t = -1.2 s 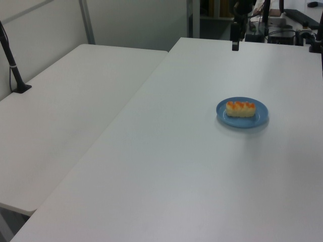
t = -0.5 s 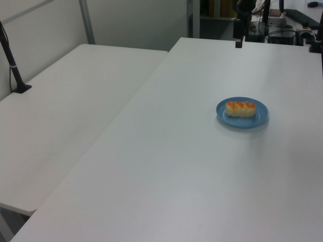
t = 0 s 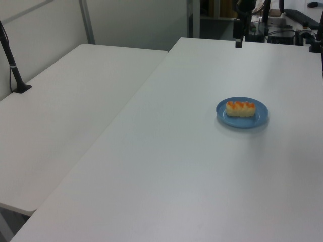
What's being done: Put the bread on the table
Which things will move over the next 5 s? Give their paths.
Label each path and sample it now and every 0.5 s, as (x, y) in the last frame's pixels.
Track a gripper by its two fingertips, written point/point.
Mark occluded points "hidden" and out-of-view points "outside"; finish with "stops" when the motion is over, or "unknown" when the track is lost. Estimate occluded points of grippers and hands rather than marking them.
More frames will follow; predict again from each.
bread roll with orange top: (241, 109) (241, 109) (241, 109) (241, 109) (241, 109) (241, 109) (236, 106) (230, 119) (228, 148) (226, 153) (226, 153)
gripper: (245, 36)/(239, 47) (245, 37)/(239, 48) (244, 38)/(239, 49) (243, 48)/(239, 59) (237, 96)/(235, 109) (241, 105)/(241, 115) (240, 105)/(239, 111) (230, 117)/(229, 123) (229, 146)/(227, 157) (224, 133)/(221, 150) (230, 71)/(224, 85)

